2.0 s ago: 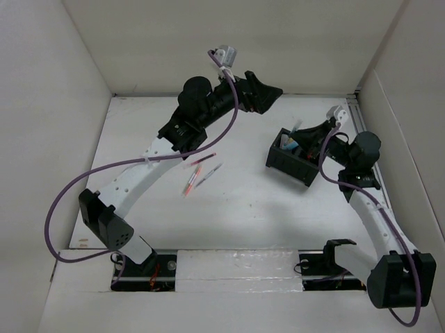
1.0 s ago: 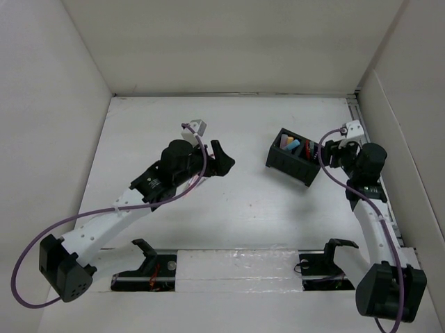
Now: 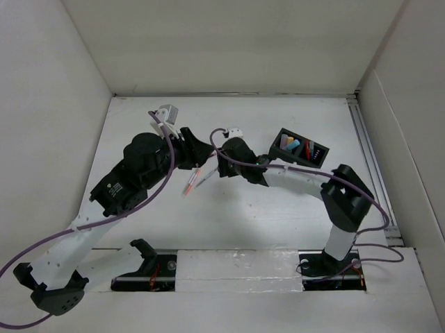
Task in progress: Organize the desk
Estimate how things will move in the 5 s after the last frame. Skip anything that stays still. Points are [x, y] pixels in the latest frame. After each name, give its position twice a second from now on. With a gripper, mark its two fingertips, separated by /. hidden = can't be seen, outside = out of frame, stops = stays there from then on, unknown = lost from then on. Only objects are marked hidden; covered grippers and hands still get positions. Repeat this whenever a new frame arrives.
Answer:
grey-purple pen: [208, 176] [208, 176] [208, 176] [208, 176] [207, 175] [207, 174] [207, 174] hidden [211, 178] [233, 175] hidden
robot's left gripper: [202, 146]/[212, 146] [198, 155]/[208, 156] [199, 159]/[209, 161] [199, 160]/[209, 163] [196, 160]/[206, 162] [195, 160]/[205, 163] [196, 161]/[207, 165] [195, 161]/[206, 165] [190, 158]/[201, 161] [185, 156]/[197, 158] [187, 159]/[204, 160]
robot's right gripper: [219, 168]/[229, 166] [211, 176]/[219, 177] [215, 176]/[217, 176] [213, 168]/[220, 169] [210, 164]/[217, 165] [214, 169]/[222, 170] [212, 165]/[222, 166] [207, 161]/[216, 162] [215, 166]/[216, 166] [230, 171]/[231, 171] [304, 114]/[306, 114]

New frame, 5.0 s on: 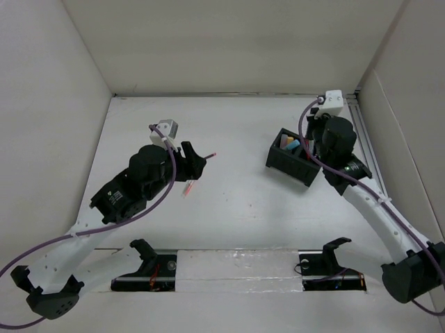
grey-purple pen: hidden [318, 141] hidden hidden [321, 153] stops
robot's left gripper: [188, 159]/[205, 160] [193, 159]/[210, 157] [193, 159]/[209, 157] [197, 163]/[210, 160] [179, 161]/[191, 156] [173, 163]/[188, 159] [177, 165]/[194, 165] [171, 163]/[188, 164] [165, 162]/[182, 164] [164, 162]/[182, 164] [161, 161]/[179, 162]
robot's right gripper: [309, 114]/[311, 114] [312, 117]/[314, 117] [306, 139]/[312, 137] [296, 121]/[296, 121] [224, 153]/[232, 147] [205, 164]/[216, 164] [199, 160]/[210, 163] [203, 160]/[210, 162] [209, 159]/[213, 160] [208, 152]/[216, 155] [210, 151]/[217, 154]

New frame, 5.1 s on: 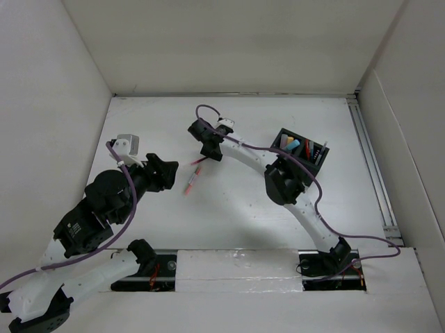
dark red pen: [202, 160] [205, 161] [201, 157] [251, 147] [315, 138] [318, 147] hidden hidden [314, 150] stops
green pen: [192, 180] [196, 183] [198, 195] [200, 209] [201, 221] hidden hidden [194, 231] [197, 233] stops
orange pen: [193, 180] [198, 184] [207, 205] [216, 228] [223, 247] [216, 239] [217, 235] stops
robot's left gripper: [160, 161]/[178, 162] [151, 155]/[169, 156] [149, 156]/[168, 156] [163, 167]/[181, 169] [202, 185]/[217, 194] [235, 227]/[246, 243] [229, 217]/[244, 228] [220, 207]/[237, 213] [206, 209]/[220, 212] [203, 224]/[210, 226] [205, 221]/[212, 224]
robot's right gripper: [210, 153]/[217, 156] [211, 154]/[213, 155] [202, 147]/[203, 148] [227, 127]/[228, 128] [325, 111]/[326, 111] [325, 129]/[326, 129] [316, 123]/[317, 123] [313, 136]/[315, 136] [314, 127]/[328, 126] [318, 140]/[318, 140] [308, 144]/[309, 144]

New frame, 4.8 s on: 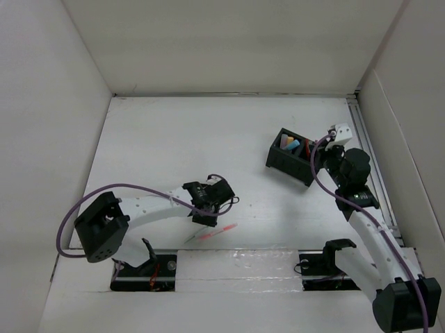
green pen: [197, 234] [197, 234] [204, 229] [219, 187] [239, 168] [239, 168] [241, 171] [238, 169] [243, 164] [271, 145] [312, 137]
orange pen: [218, 232] [218, 232] [225, 238] [227, 239] [220, 236] [207, 228] [196, 224] [189, 221] [193, 223] [199, 224] [205, 227]
robot's left gripper: [204, 222]/[210, 224] [206, 223]/[213, 225] [208, 216]/[211, 217] [224, 163]/[227, 164] [242, 154]/[245, 155] [241, 154]/[244, 155] [245, 157]/[247, 158] [241, 154]/[243, 155] [237, 155]/[242, 157] [227, 149]/[243, 154] [205, 198]/[219, 199]
robot's right gripper: [309, 144]/[310, 144] [307, 145]/[308, 145] [299, 148]/[301, 147] [262, 163]/[268, 157] [242, 158]/[247, 148] [250, 147]/[254, 138] [240, 149]/[242, 140] [239, 150]/[240, 146] [237, 149]/[237, 149] [271, 126]/[271, 126] [316, 117]/[316, 117]

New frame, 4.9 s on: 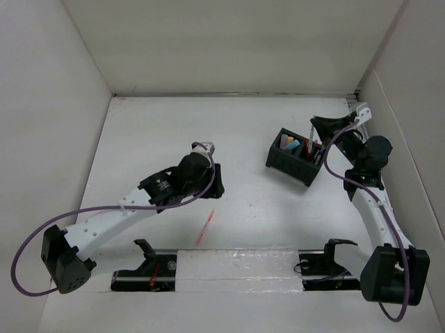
green pen: [311, 135] [315, 146] [307, 148] [305, 148] hidden hidden hidden [305, 148] stops
orange pen: [205, 227] [206, 229] [206, 229] [206, 229] [212, 217] [241, 165] [250, 156] [252, 158] [293, 129] [317, 137] [309, 151]
robot's left gripper: [209, 187]/[223, 189] [202, 216]/[215, 217] [201, 230]/[210, 233] [199, 232]/[207, 234] [208, 223]/[211, 224] [244, 164]/[247, 164] [250, 162]/[253, 163] [251, 165]/[253, 166] [232, 161]/[259, 169] [221, 164]/[248, 169] [219, 167]/[246, 171]
robot's right gripper: [313, 117]/[313, 117] [317, 127]/[317, 127] [313, 129]/[323, 125] [306, 126]/[314, 122] [287, 140]/[294, 133] [264, 158]/[271, 147] [253, 155]/[255, 141] [244, 148]/[244, 148] [286, 118]/[286, 117] [313, 126]/[314, 126] [306, 138]/[319, 133]

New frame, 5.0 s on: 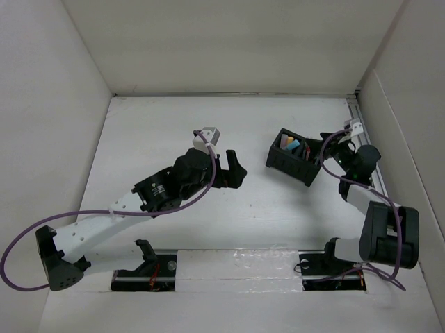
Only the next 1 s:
robot's left gripper: [219, 167]/[246, 171] [215, 158]/[243, 160] [191, 120]/[223, 115]
robot's right gripper: [306, 138]/[319, 133] [307, 126]/[324, 116] [313, 103]/[315, 100]

